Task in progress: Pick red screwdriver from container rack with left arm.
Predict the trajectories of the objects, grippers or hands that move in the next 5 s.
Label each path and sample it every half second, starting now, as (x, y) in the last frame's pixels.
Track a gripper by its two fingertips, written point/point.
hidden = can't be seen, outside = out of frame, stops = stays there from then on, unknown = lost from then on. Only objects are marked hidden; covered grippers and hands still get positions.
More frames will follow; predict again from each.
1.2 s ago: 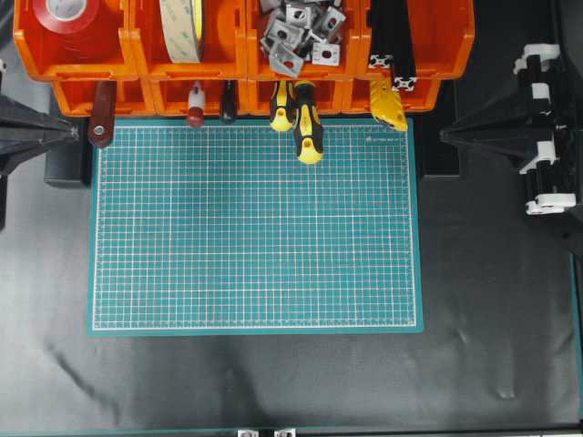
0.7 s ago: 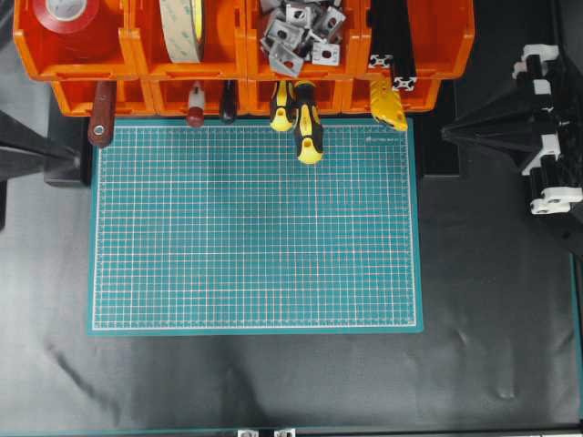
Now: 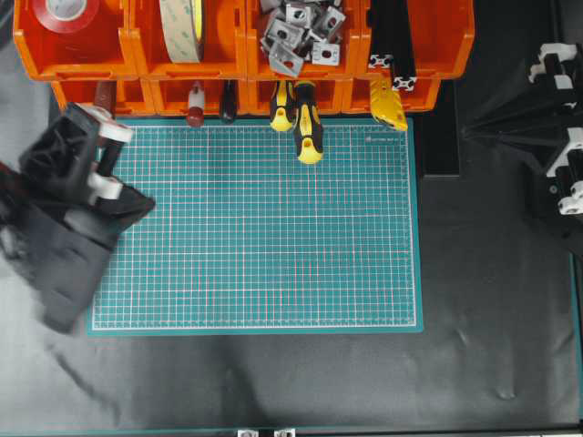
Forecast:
red screwdriver: (197, 80) (197, 80) (197, 80) (197, 80) (197, 80) (197, 80) (196, 82) (187, 105) (160, 182) (218, 209) (274, 235)
robot's left gripper: (156, 195)/(153, 202) (191, 154)/(192, 160) (201, 163)/(201, 169) (201, 127)/(205, 181) (198, 91)/(204, 152) (202, 84)/(206, 145) (196, 101)/(198, 126) (192, 127)/(195, 149) (137, 212)/(141, 238) (228, 326)/(222, 345) (259, 260)/(250, 276)
robot's right gripper: (468, 139)/(466, 128) (470, 147)/(468, 136) (476, 167)/(474, 157) (479, 182)/(477, 172) (479, 184)/(476, 173) (478, 184)/(476, 174) (480, 184)/(477, 174) (483, 183)/(480, 172) (486, 181)/(483, 171) (487, 179)/(484, 168) (489, 177)/(486, 167)

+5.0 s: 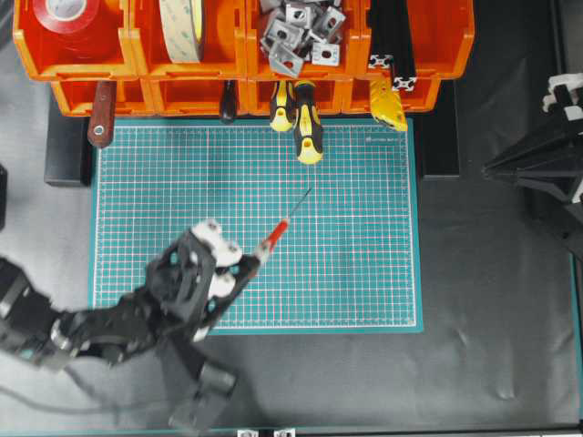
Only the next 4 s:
red screwdriver: (274, 236) (271, 215) (275, 208) (287, 221) (296, 231) stops
robot's left gripper: (259, 261)/(250, 277) (261, 228)/(252, 244) (259, 218)/(250, 234) (268, 218)/(250, 250) (266, 207)/(251, 263) (202, 208)/(210, 280) (108, 163)/(113, 244) (12, 99)/(6, 190) outside

